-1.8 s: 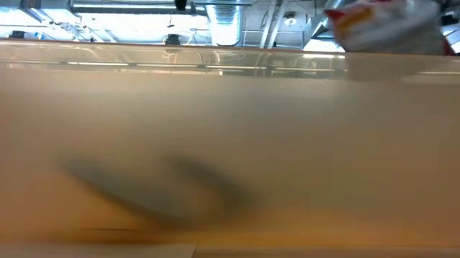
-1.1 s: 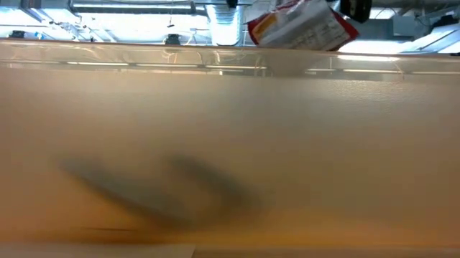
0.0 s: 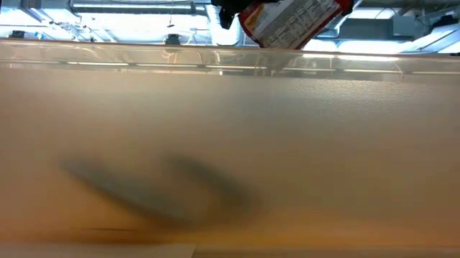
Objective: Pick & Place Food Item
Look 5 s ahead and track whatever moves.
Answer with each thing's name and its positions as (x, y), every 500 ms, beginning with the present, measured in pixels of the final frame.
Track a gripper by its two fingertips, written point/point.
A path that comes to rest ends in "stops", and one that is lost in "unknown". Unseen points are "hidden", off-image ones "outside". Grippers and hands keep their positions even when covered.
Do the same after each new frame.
red and white snack bag: (292, 19) (263, 37) (194, 71) hidden hidden hidden hidden hidden hidden hidden hidden
left gripper: (226, 28)/(275, 1) (252, 21)/(257, 16) (189, 54)/(197, 50) (163, 92)/(174, 90) (188, 107)/(199, 104) (208, 94)/(218, 90) (214, 86)/(224, 82) (190, 110)/(201, 107) (209, 125)/(221, 122) (203, 92)/(213, 87) (198, 110)/(214, 107)
right gripper: (340, 4)/(348, 14) (328, 1)/(342, 11) (336, 0)/(344, 5) (336, 0)/(344, 6) (336, 0)/(344, 6) (336, 0)/(344, 5) (341, 0)/(347, 2) outside outside outside outside

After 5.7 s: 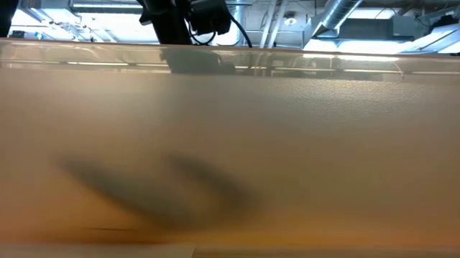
left gripper: (191, 136)/(216, 134) (166, 85)/(208, 92) outside outside outside outside outside outside outside outside outside

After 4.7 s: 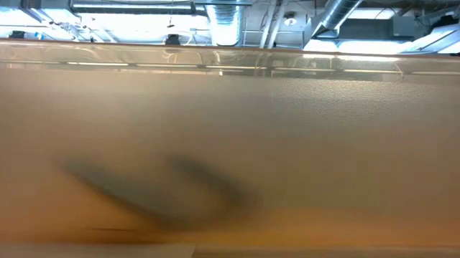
green snack bag: hidden hidden hidden (456, 44) (399, 20) (323, 5) (275, 2) (277, 0) (278, 1) (256, 1) (259, 1)
left gripper: outside outside outside outside outside outside (235, 4)/(239, 0) (235, 3)/(238, 0) (233, 3)/(237, 0) (222, 4)/(226, 0) (219, 3)/(223, 0)

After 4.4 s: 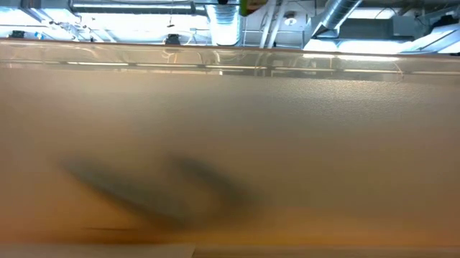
green snack bag: (255, 1) (258, 1) (262, 1) (252, 1) (257, 1) (250, 1) (247, 1) (246, 3) (239, 8) (244, 7) (257, 6)
left gripper: (222, 4)/(226, 0) (220, 4)/(224, 0) (217, 3)/(221, 0) outside outside outside (205, 9)/(210, 0) outside outside (196, 5)/(201, 0) (199, 8)/(204, 0)

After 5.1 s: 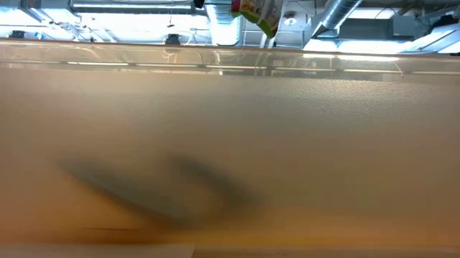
green snack bag: (260, 6) (220, 32) (182, 57) (162, 71) hidden hidden hidden hidden hidden hidden hidden
left gripper: (199, 9)/(204, 0) (195, 24)/(201, 18) (178, 44)/(185, 39) (157, 62)/(167, 58) (164, 68)/(174, 65) (168, 78)/(180, 75) (161, 100)/(180, 96) (149, 82)/(182, 74) (140, 11)/(145, 0) (142, 6)/(146, 0) outside

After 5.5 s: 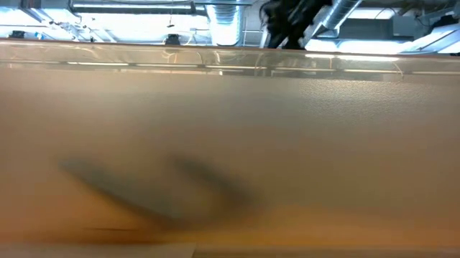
right gripper: (268, 59)/(303, 60) (262, 97)/(293, 98) (262, 115)/(291, 116) (270, 125)/(298, 127) (270, 125)/(298, 127) (277, 129)/(305, 130) stops

